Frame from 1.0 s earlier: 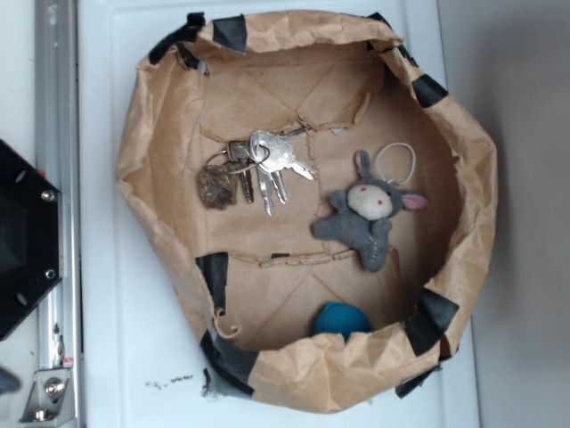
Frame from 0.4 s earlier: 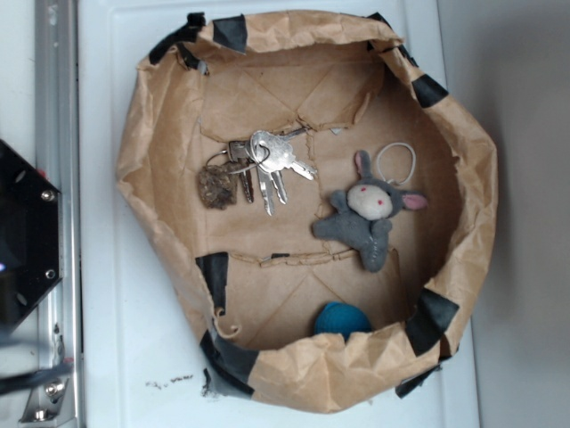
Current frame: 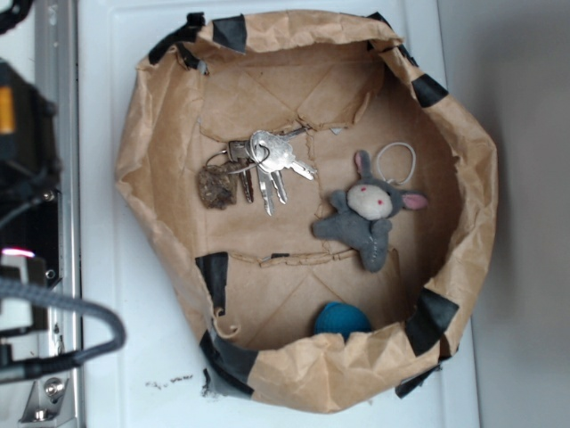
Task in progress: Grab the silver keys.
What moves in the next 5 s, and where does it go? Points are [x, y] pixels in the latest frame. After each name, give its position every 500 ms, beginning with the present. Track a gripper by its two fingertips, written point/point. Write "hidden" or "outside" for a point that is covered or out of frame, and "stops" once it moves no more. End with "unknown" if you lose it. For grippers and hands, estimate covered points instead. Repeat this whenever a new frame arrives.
silver keys on a ring: [265, 163] [265, 163] [265, 163] [265, 163] [265, 163] [265, 164] [267, 167] [269, 167] [270, 168] [271, 166] [280, 169]
robot's right gripper: [32, 153]/[40, 296] [136, 151]/[181, 279] [294, 151]/[348, 248] [262, 146]/[295, 226] [250, 133]/[281, 204] [245, 147]/[277, 210] [248, 168]/[263, 199] [250, 176]/[259, 194] [250, 180]/[258, 198] [258, 184]/[268, 205] [285, 149]/[299, 174]

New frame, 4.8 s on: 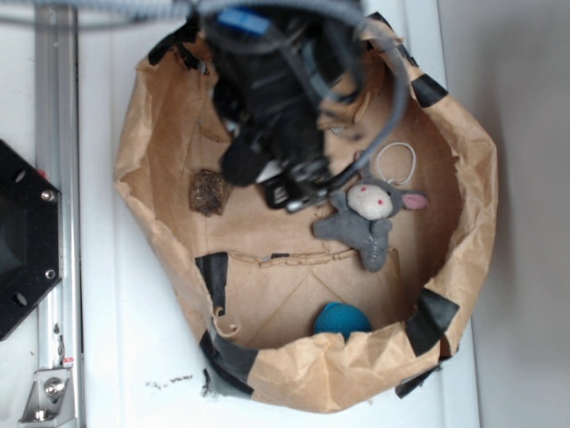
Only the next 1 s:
silver keys on a ring: [274, 166] [286, 172] [285, 171]
robot's right gripper: [275, 159]/[287, 183] [295, 154]/[309, 178] [292, 175]/[304, 200]

